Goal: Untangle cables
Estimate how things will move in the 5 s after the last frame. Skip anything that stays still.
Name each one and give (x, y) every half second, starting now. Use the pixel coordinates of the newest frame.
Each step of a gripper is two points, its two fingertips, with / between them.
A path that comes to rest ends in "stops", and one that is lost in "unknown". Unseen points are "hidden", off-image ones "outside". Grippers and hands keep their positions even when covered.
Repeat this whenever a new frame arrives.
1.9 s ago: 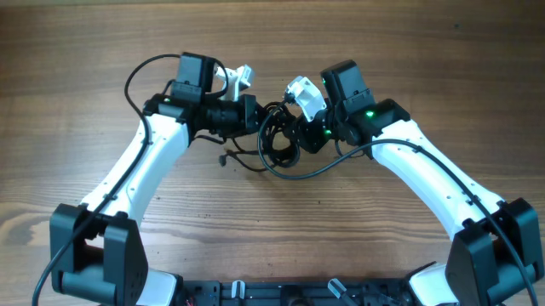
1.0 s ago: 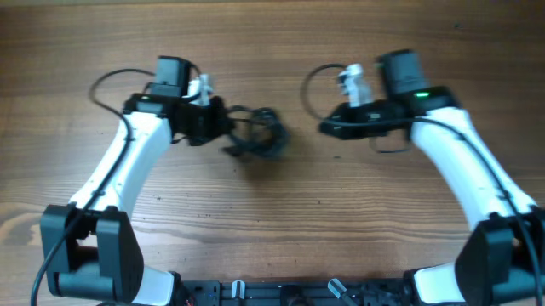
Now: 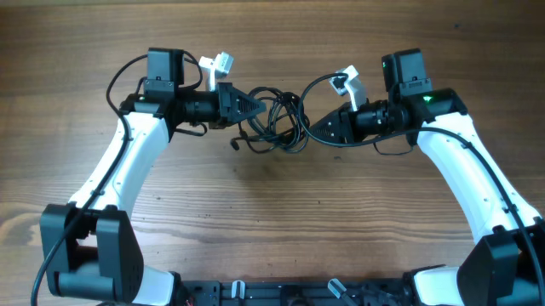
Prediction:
tangled black cable bundle: (274, 122) (271, 116) (274, 91) (262, 80) (276, 91) (280, 103) (278, 117) (272, 143) (268, 148) (264, 130) (272, 112)
robot's left gripper: (264, 107)/(264, 107) (272, 109)/(272, 109) (280, 75)/(280, 75) (228, 57)/(228, 57) (266, 84)/(266, 84) (283, 92)/(282, 91) (273, 114)/(278, 110) (268, 137)/(276, 135) (264, 148)/(265, 147) (254, 117)/(255, 117) (269, 92)/(270, 93)
robot's right gripper: (309, 132)/(319, 125) (292, 126)/(305, 125) (315, 101)/(317, 102) (375, 117)/(375, 117) (340, 109)/(341, 106) (317, 102)/(317, 101) (306, 119)/(307, 119) (295, 128)/(296, 128) (314, 144)/(315, 145) (356, 122)/(362, 123) (308, 117)/(319, 108)

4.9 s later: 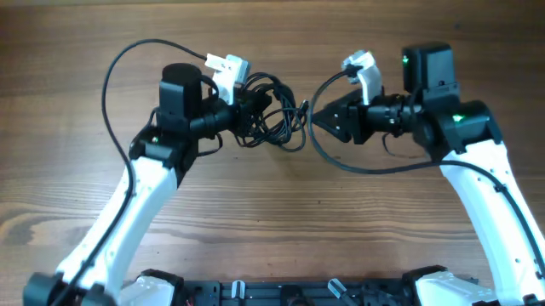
tangled black cable bundle: (272, 113) (268, 105) (246, 100) (243, 99) (241, 98) (251, 99) (264, 100) (293, 111) (294, 116) (275, 118) (233, 121)
robot's left gripper: (268, 98)/(268, 98) (265, 88)/(265, 88) (240, 88)/(240, 88) (230, 94)/(231, 93) (229, 93)/(230, 93) (235, 88)/(235, 87) (252, 81)/(253, 81) (262, 95)/(262, 95) (264, 105)/(264, 105) (203, 94)/(204, 94) (229, 100)/(229, 100)
robot's right gripper: (314, 118)/(325, 109) (297, 119)/(308, 111) (280, 125)/(297, 123) (242, 126)/(263, 126) (231, 123)/(247, 123) (258, 129)/(259, 129) (285, 114)/(287, 113) (347, 104)/(348, 105) (371, 119)/(372, 120) (408, 126)/(409, 127) (355, 110)/(366, 108)

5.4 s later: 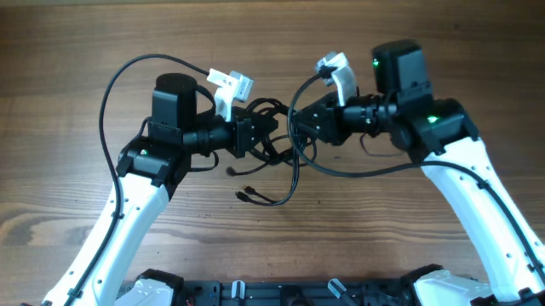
tangled black cable bundle: (274, 143) (284, 149) (289, 154) (280, 146) (274, 141) (258, 152) (240, 150) (241, 146) (241, 138) (247, 140) (254, 134)
robot's left gripper: (275, 122)/(276, 122) (286, 129)/(287, 129) (290, 130)/(290, 130) (293, 113)/(294, 113) (281, 103)/(281, 103) (259, 121)/(259, 120) (227, 123)/(227, 122) (233, 127)/(233, 127) (239, 117)/(239, 116) (240, 124)/(240, 124) (235, 130)/(235, 130)
robot's right gripper: (294, 118)/(299, 114) (299, 106)/(300, 106) (310, 124)/(310, 124) (305, 145)/(305, 145) (311, 139)/(314, 139) (292, 152)/(301, 141) (248, 150)/(262, 147) (246, 137)/(255, 137) (240, 152)/(246, 152) (255, 146)/(261, 146) (260, 129)/(274, 129)

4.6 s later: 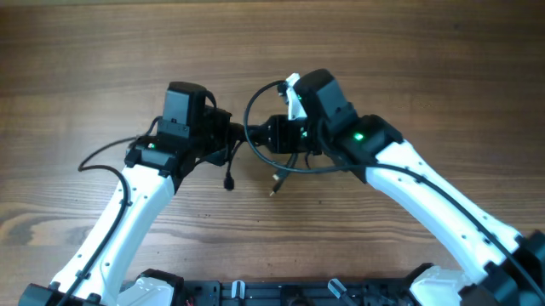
tangled black cable bundle: (250, 142) (255, 132) (251, 119) (247, 127) (236, 141) (254, 138) (284, 127) (282, 129) (284, 136) (300, 142) (307, 142)
robot's left gripper: (240, 128)/(240, 127) (237, 124)/(237, 124) (242, 127)/(242, 126) (248, 136)/(248, 135) (232, 124)/(232, 124) (265, 99)/(266, 99) (284, 107)/(285, 108) (284, 109)/(284, 109) (269, 135)/(269, 135) (302, 128)/(302, 128) (304, 131)/(305, 131)
robot's right gripper: (259, 133)/(268, 133) (256, 131)/(270, 131) (257, 120)/(265, 120) (275, 111)/(276, 111) (314, 102)/(314, 102) (322, 111)/(335, 108) (322, 129)/(337, 126) (308, 136)/(312, 133) (344, 88)/(344, 88) (343, 116)/(356, 113) (318, 124)/(320, 123)

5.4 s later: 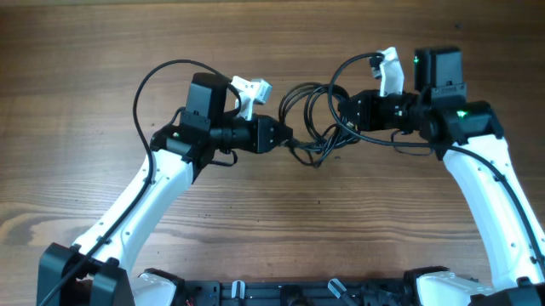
tangled black cable bundle: (319, 124) (330, 132) (318, 135) (313, 132) (292, 145) (281, 145) (279, 145) (284, 127) (284, 97) (275, 95) (267, 93)
robot's left gripper: (285, 131)/(291, 132) (324, 125)/(337, 134) (297, 117)/(298, 117) (301, 112)/(301, 112) (290, 140)/(290, 140) (281, 138)/(281, 138) (278, 130)/(278, 130) (270, 136)/(270, 136) (272, 82)/(273, 82) (257, 86)/(257, 86) (263, 88)/(263, 88)
robot's right gripper: (342, 107)/(343, 106) (346, 110)/(347, 110) (330, 119)/(331, 119) (349, 120)/(361, 116) (315, 149)/(323, 140) (300, 156)/(301, 155) (298, 122)/(298, 122) (377, 88)/(378, 88) (302, 96)/(316, 97) (295, 106)/(311, 107) (282, 126)/(291, 122)

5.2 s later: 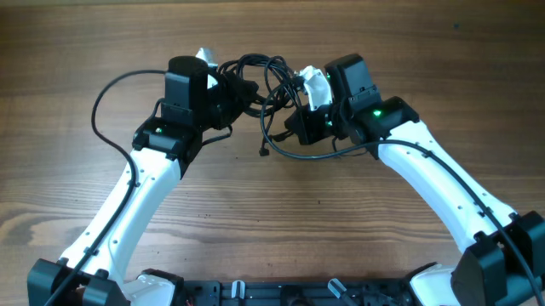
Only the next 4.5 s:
tangled black cable bundle: (263, 92) (272, 97) (278, 107) (277, 109) (274, 111) (264, 112) (250, 112) (232, 111) (228, 125) (228, 142)
robot's left gripper: (255, 86)/(255, 86) (259, 88)/(259, 88) (268, 108)/(268, 108) (257, 108)/(257, 108) (273, 106)/(274, 106) (278, 102)/(278, 102) (230, 109)/(230, 108) (220, 107)/(220, 107) (233, 109)/(233, 108) (227, 125)/(227, 125)
robot's right gripper: (288, 123)/(288, 123) (292, 121)/(293, 121) (308, 79)/(309, 79) (312, 82)/(312, 82) (290, 91)/(291, 91) (276, 98)/(307, 95) (265, 128)/(299, 113) (235, 140)/(254, 129) (239, 115)/(256, 109) (253, 136)/(254, 135)

